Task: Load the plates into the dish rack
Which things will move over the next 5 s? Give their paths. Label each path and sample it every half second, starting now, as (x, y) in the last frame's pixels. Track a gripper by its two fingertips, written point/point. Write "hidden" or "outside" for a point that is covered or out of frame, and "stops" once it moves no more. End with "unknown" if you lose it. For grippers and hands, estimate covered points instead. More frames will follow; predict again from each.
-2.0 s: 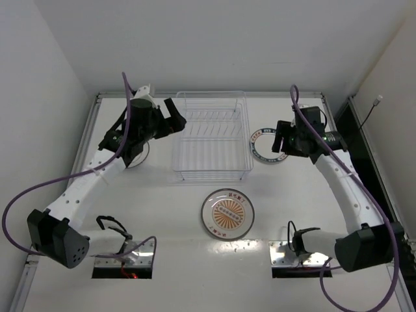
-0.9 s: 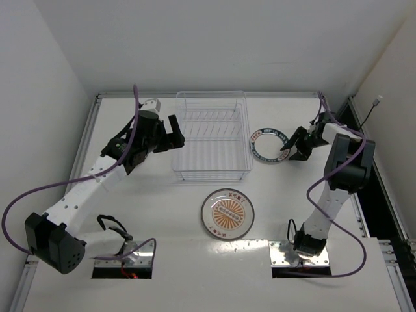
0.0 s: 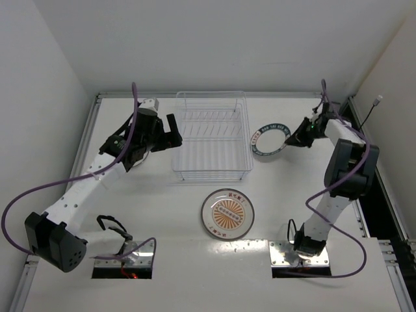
green-rimmed white plate: (270, 140) (266, 99) (250, 106) (248, 106) (247, 108) (249, 109) (248, 107) (240, 112) (237, 117) stops
robot's left gripper: (158, 142)/(181, 137) (153, 144)/(176, 140) (148, 144)/(171, 140) (145, 146)/(169, 142) (144, 146)/(168, 141) (144, 146)/(168, 142) (143, 146)/(167, 142) (140, 146)/(164, 142) (128, 158)/(149, 148) (119, 177)/(131, 159) (125, 166)/(125, 160)
robot's right gripper: (286, 141)/(286, 141) (278, 92)/(278, 92) (264, 106)/(264, 106) (260, 104)/(260, 104) (261, 105)/(261, 105) (263, 108)/(263, 108) (260, 102)/(260, 102) (246, 109)/(246, 109) (231, 119)/(245, 119) (250, 110)/(273, 110) (257, 134)/(279, 133)

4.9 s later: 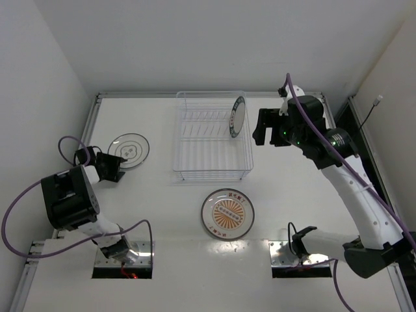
white plate with thin black rings: (129, 151) (131, 142) (172, 117) (206, 124) (233, 97) (237, 100) (236, 110) (232, 116) stops
robot's left gripper: (124, 170)/(126, 161) (123, 153)/(123, 153) (156, 126)/(156, 126) (190, 136)/(190, 136) (175, 133)/(186, 122) (150, 150)/(165, 138) (148, 156)/(164, 144) (149, 158)/(164, 146) (150, 160)/(166, 149) (175, 188)/(189, 187) (189, 210)/(204, 212)
robot's right gripper: (255, 135)/(277, 134) (258, 128)/(280, 127) (233, 132)/(247, 135) (225, 126)/(228, 128) (244, 107)/(244, 107) (245, 91)/(245, 91) (245, 103)/(245, 103) (240, 108)/(240, 108) (232, 116)/(236, 116) (235, 94)/(255, 94) (257, 119)/(277, 119)

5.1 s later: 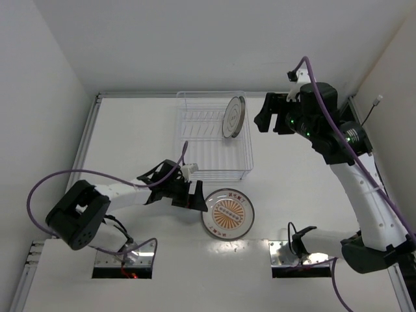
orange sunburst plate: (228, 214) (231, 216) (234, 217) (235, 217) (243, 218) (243, 218) (245, 217) (249, 216) (252, 216) (260, 208) (252, 157)
robot's left gripper: (193, 207)/(207, 210) (208, 207)/(210, 208) (209, 214)/(210, 215) (206, 218)/(219, 221) (218, 221)/(218, 221) (209, 226)/(223, 226) (221, 221)/(233, 216) (224, 227)/(233, 222) (235, 225)/(235, 225) (248, 222)/(248, 222) (225, 169)/(225, 169)
robot's right gripper: (256, 120)/(276, 119) (259, 118)/(280, 118) (263, 117)/(284, 118) (267, 117)/(287, 117) (269, 117)/(290, 117) (279, 128)/(299, 129) (281, 136)/(301, 137) (291, 143)/(312, 144) (299, 145)/(321, 146) (305, 147)/(326, 149) (293, 146)/(312, 147)

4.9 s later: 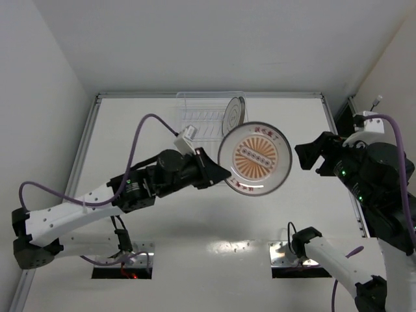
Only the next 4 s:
orange sunburst plate: (255, 159) (237, 151) (223, 139) (225, 111) (230, 107) (231, 107) (232, 107) (223, 114) (223, 116)
robot's left gripper: (231, 173)/(231, 173) (216, 165)/(216, 165) (202, 155)/(206, 154) (177, 155)/(198, 149) (158, 155)/(182, 149) (155, 157)/(179, 151) (155, 158)/(179, 152) (155, 159)/(178, 153) (159, 157)/(183, 151)
robot's right gripper: (297, 146)/(316, 147) (257, 155)/(271, 155) (250, 141)/(250, 141) (246, 107)/(246, 107) (247, 100)/(247, 100) (246, 98)/(246, 98) (245, 95)/(246, 95) (229, 106)/(230, 106) (234, 95)/(258, 92)

